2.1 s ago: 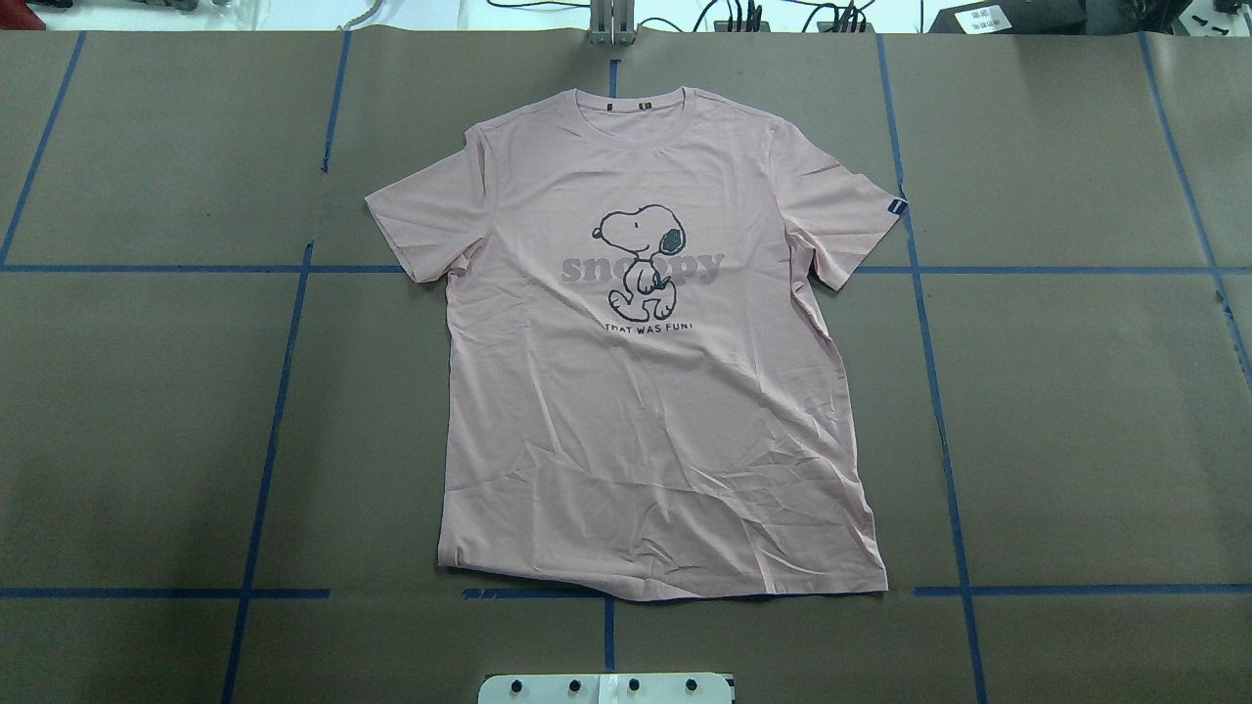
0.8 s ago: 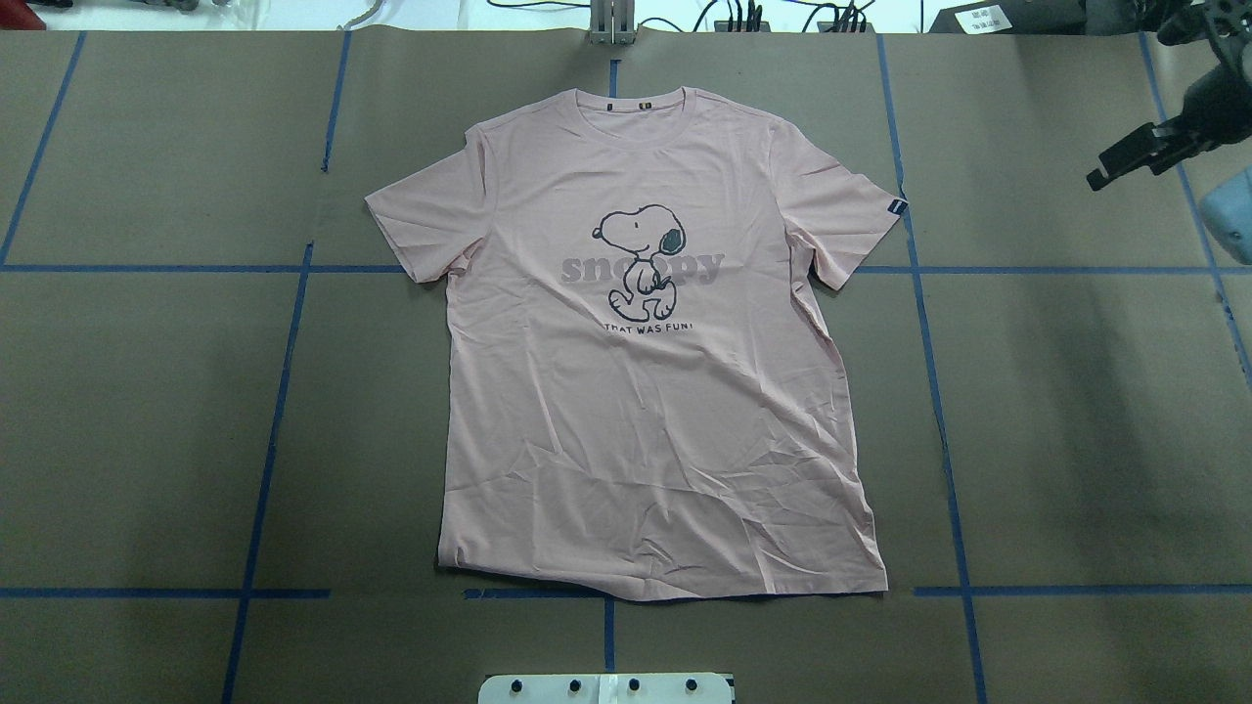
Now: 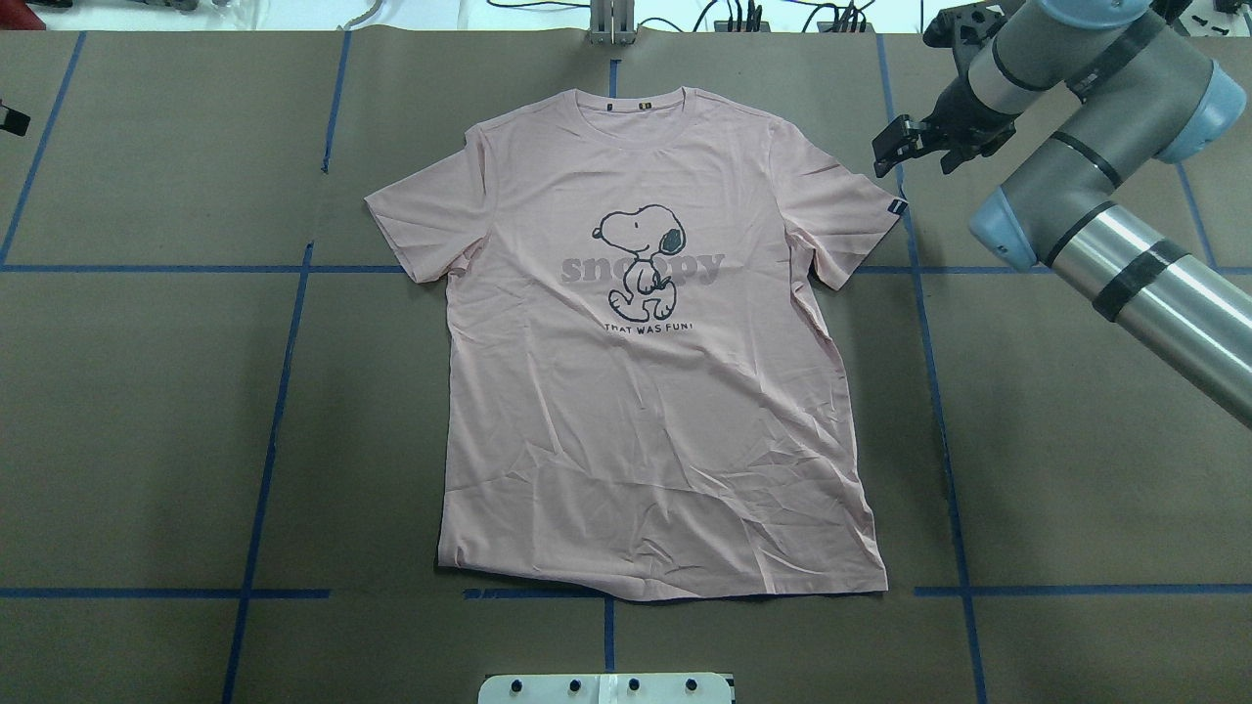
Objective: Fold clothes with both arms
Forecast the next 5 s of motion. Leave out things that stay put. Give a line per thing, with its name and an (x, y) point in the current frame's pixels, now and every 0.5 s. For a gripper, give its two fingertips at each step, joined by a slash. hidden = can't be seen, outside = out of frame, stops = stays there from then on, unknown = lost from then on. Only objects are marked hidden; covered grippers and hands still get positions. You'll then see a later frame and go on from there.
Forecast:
robot's left gripper: outside/(24, 127) outside/(31, 113) outside/(29, 115) outside/(26, 116) outside/(25, 115) outside/(25, 117) outside/(25, 117) outside/(27, 112) (35, 91)/(106, 104) (258, 158)/(327, 157) (331, 179)/(395, 175)
robot's right gripper: (876, 175)/(937, 171) (871, 198)/(930, 194) (873, 211)/(926, 207) (880, 215)/(910, 212) (872, 194)/(873, 194) (805, 181)/(806, 180) (721, 194)/(723, 193) (688, 173)/(697, 172) (648, 176)/(707, 178) (663, 180)/(733, 190) (701, 163)/(770, 180)

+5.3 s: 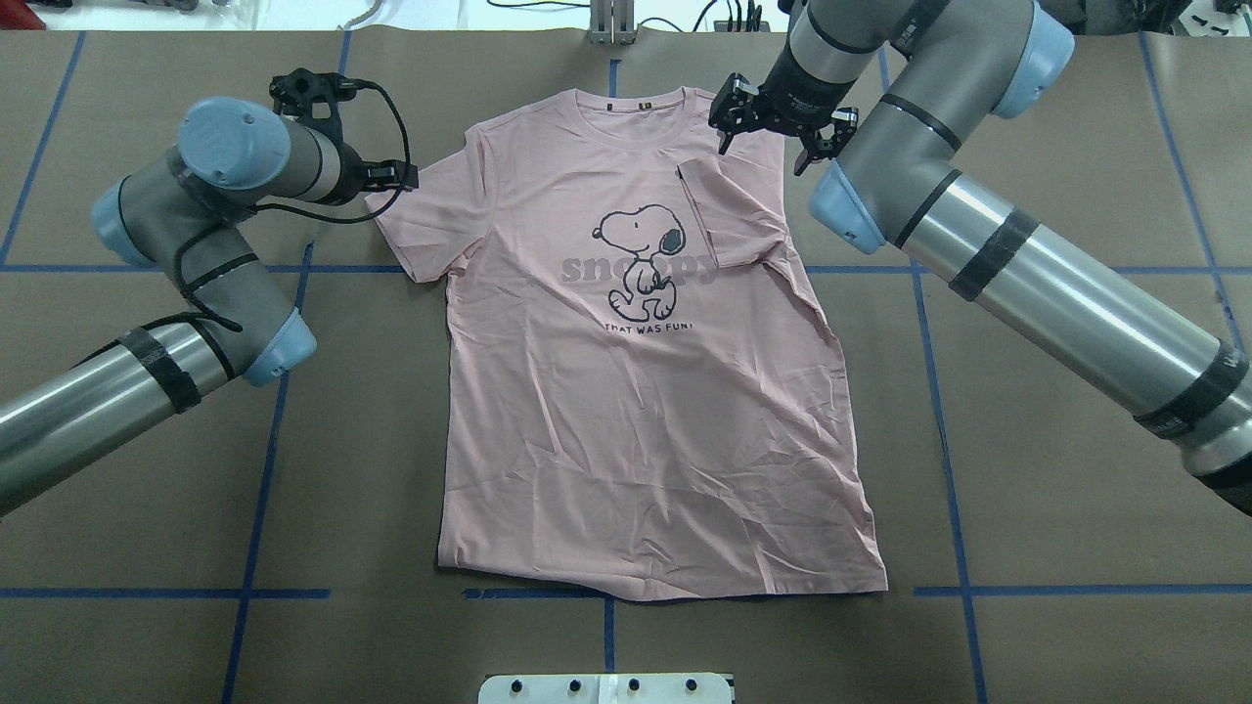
robot's left gripper: (344, 188)/(406, 185) (346, 196)/(406, 194) (363, 195)/(404, 193) (391, 195)/(391, 195) (465, 184)/(466, 184) (575, 185)/(576, 184) (565, 189)/(604, 176) (513, 277)/(582, 258) (427, 356)/(501, 340) (416, 365)/(493, 348) (418, 367)/(496, 350)
robot's right gripper: (724, 151)/(793, 170) (737, 142)/(806, 162) (738, 140)/(807, 161) (742, 143)/(811, 163) (763, 152)/(831, 171) (801, 160)/(870, 176) (805, 175)/(874, 189) (821, 305)/(893, 316) (805, 467)/(879, 482) (811, 522)/(886, 539) (823, 542)/(899, 559)

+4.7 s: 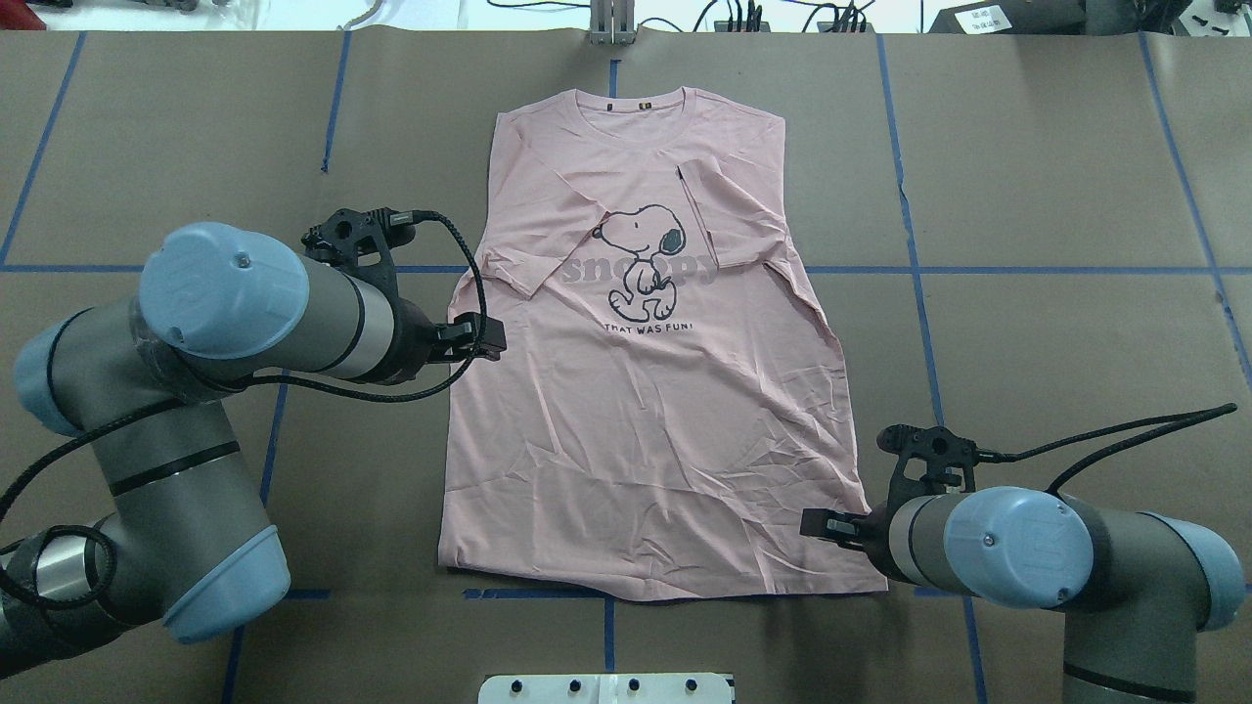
robot's left gripper: (417, 367)/(493, 349) (419, 367)/(497, 350) (420, 366)/(498, 349) (420, 367)/(498, 350) (423, 374)/(501, 355) (435, 494)/(510, 457) (437, 591)/(509, 546) (432, 592)/(499, 548) (423, 592)/(488, 549) stops
robot's right gripper: (818, 528)/(893, 545) (825, 552)/(902, 568) (829, 562)/(898, 576) (850, 570)/(873, 575) (857, 571)/(859, 571) (851, 558)/(853, 559) (843, 554)/(845, 554) stops

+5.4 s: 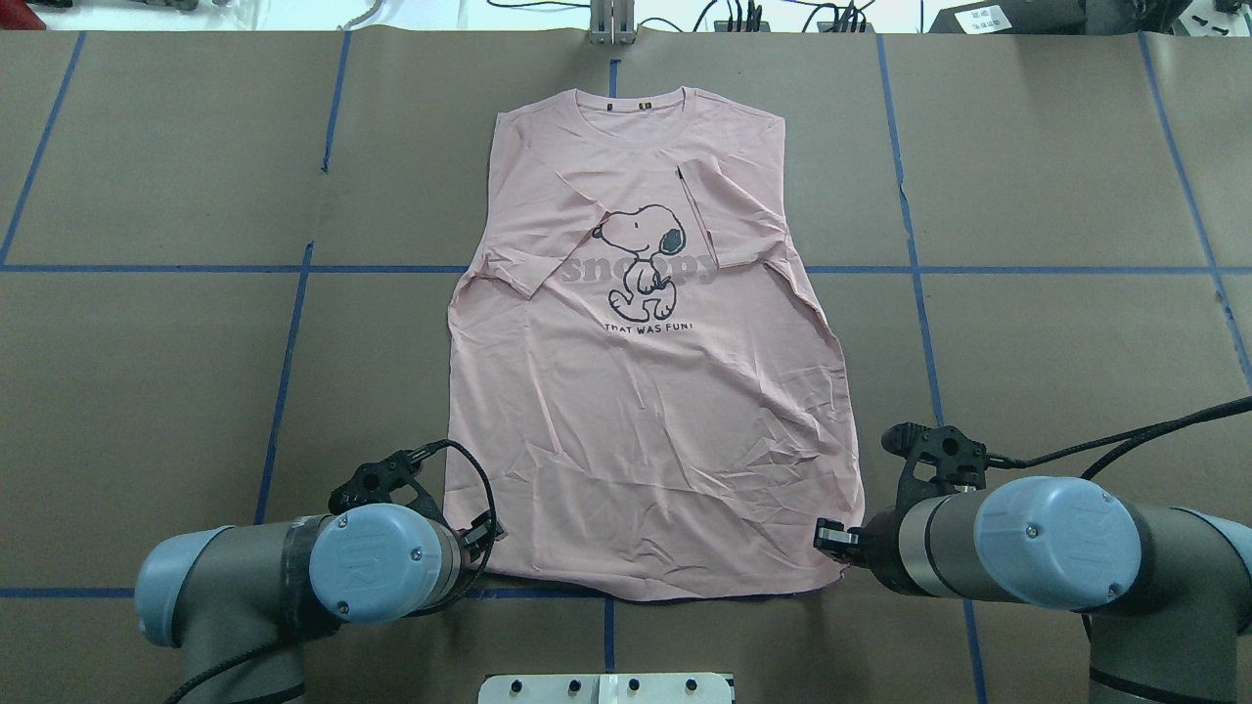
pink Snoopy T-shirt: (648, 358) (646, 360) (645, 364) (638, 394) (635, 444) (626, 441) (617, 379) (612, 321) (607, 307) stops
robot's left gripper: (424, 580)/(483, 541) (447, 567)/(467, 554) (460, 558)/(462, 556) (454, 595)/(456, 593) (419, 661)/(422, 659) (410, 593)/(413, 592) (404, 408)/(407, 407) (416, 282)/(418, 281) (396, 238)/(399, 238) (410, 228)/(413, 227) (418, 228)/(422, 227)
robot's right gripper: (840, 552)/(841, 552) (841, 552)/(843, 552) (846, 550)/(847, 551) (869, 582)/(871, 583) (895, 653)/(898, 654) (868, 522)/(870, 523) (813, 334)/(815, 335) (775, 201)/(777, 201) (779, 171)/(781, 171) stops

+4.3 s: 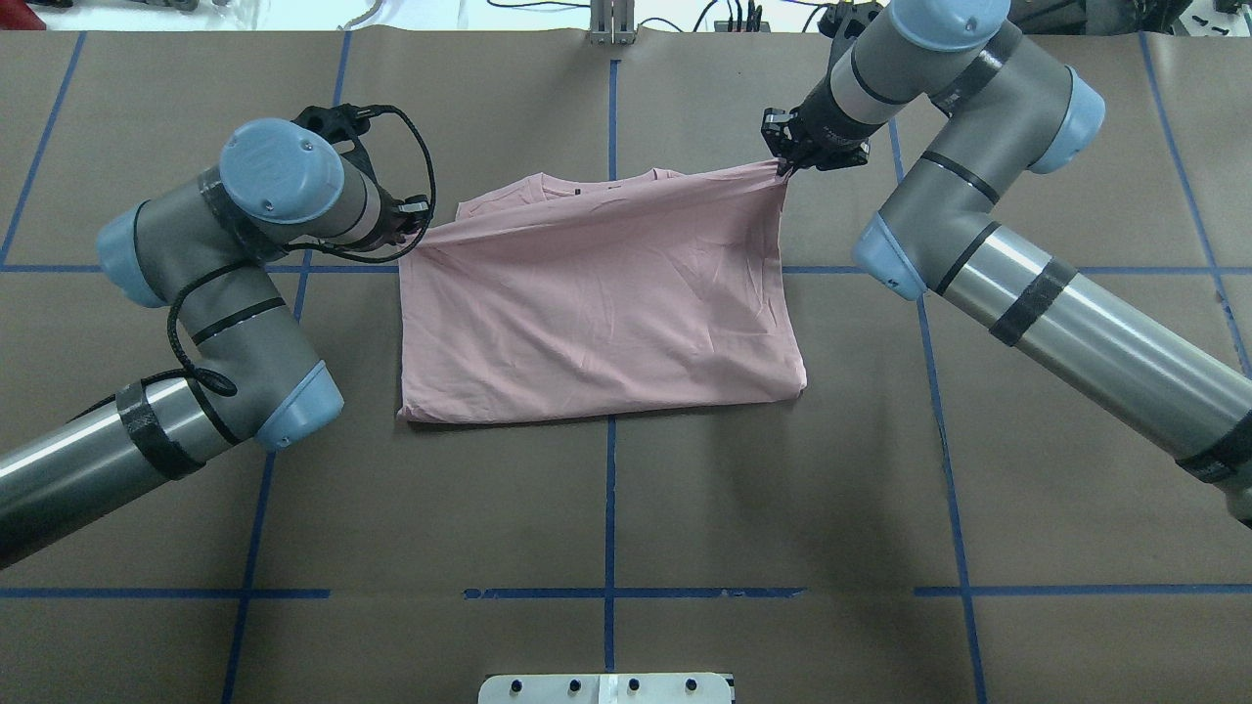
pink Snoopy T-shirt: (604, 299) (604, 300) (604, 301) (604, 301) (604, 301) (604, 301) (604, 301) (618, 316) (655, 357) (692, 398) (722, 452)
robot's left gripper: (402, 232)/(404, 232) (417, 228)/(419, 227) (412, 230)/(429, 225) (389, 235)/(450, 215) (396, 226)/(465, 202) (408, 230)/(477, 203) (416, 235)/(486, 207) (418, 238)/(487, 210) (424, 245)/(493, 216) (436, 265)/(505, 234) (465, 316)/(535, 282)
robot's right gripper: (783, 168)/(784, 169) (775, 167)/(776, 167) (755, 168)/(789, 178) (741, 173)/(806, 192) (763, 293)/(829, 311) (752, 358)/(814, 373) (759, 371)/(810, 383) (787, 381)/(789, 382) (801, 408)/(802, 408) (861, 532)/(862, 532) (888, 657)/(898, 658)

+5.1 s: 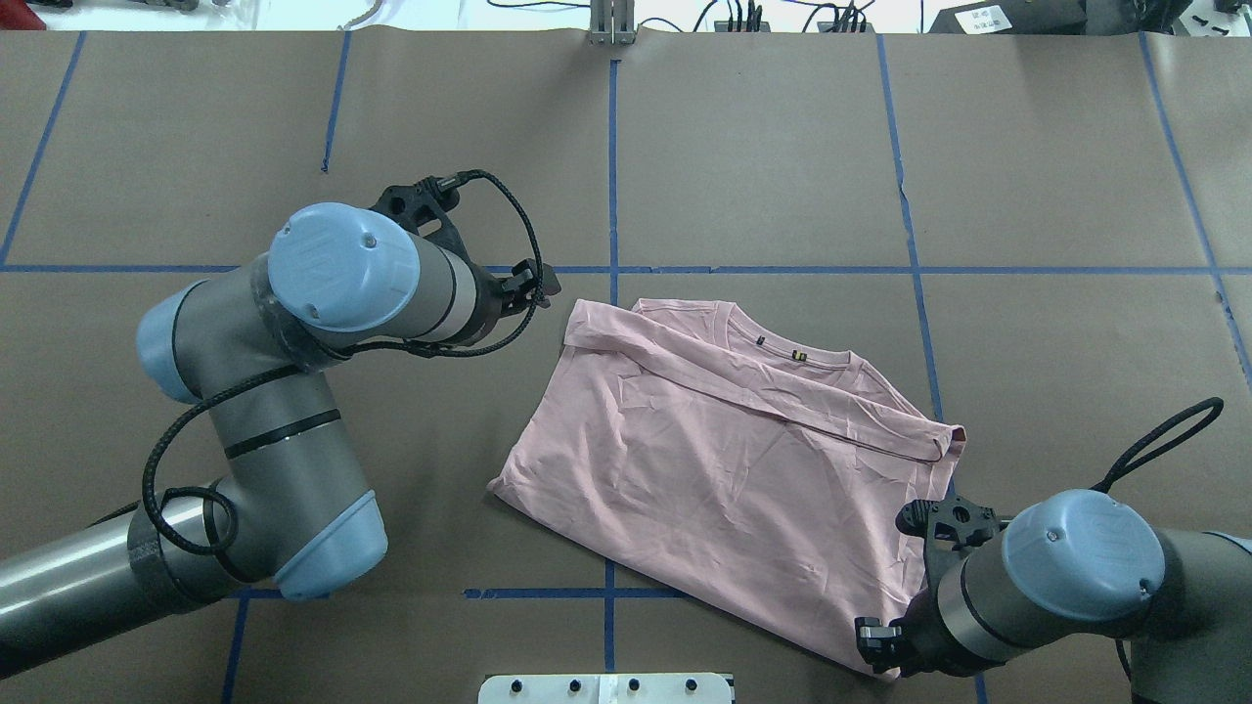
pink Snoopy T-shirt: (732, 471) (732, 471) (732, 471) (732, 471) (727, 468) (709, 455) (668, 420) (640, 382) (632, 358) stops
robot's left gripper: (472, 335)/(541, 300) (474, 447)/(540, 403) (472, 503)/(536, 459) (479, 511)/(536, 471) (506, 486)/(514, 481) (493, 419)/(494, 419) (478, 296)/(478, 295) (502, 194)/(503, 193) (516, 172)/(523, 169) (480, 200)/(541, 170) (463, 366)/(526, 320)
robot's right gripper: (878, 659)/(898, 661) (810, 565)/(889, 586) (789, 519)/(869, 544) (790, 510)/(870, 536) (791, 508)/(871, 534) (790, 502)/(870, 528) (790, 491)/(869, 518) (790, 478)/(868, 506) (792, 471)/(870, 499) (797, 458)/(875, 487) (800, 453)/(877, 482)

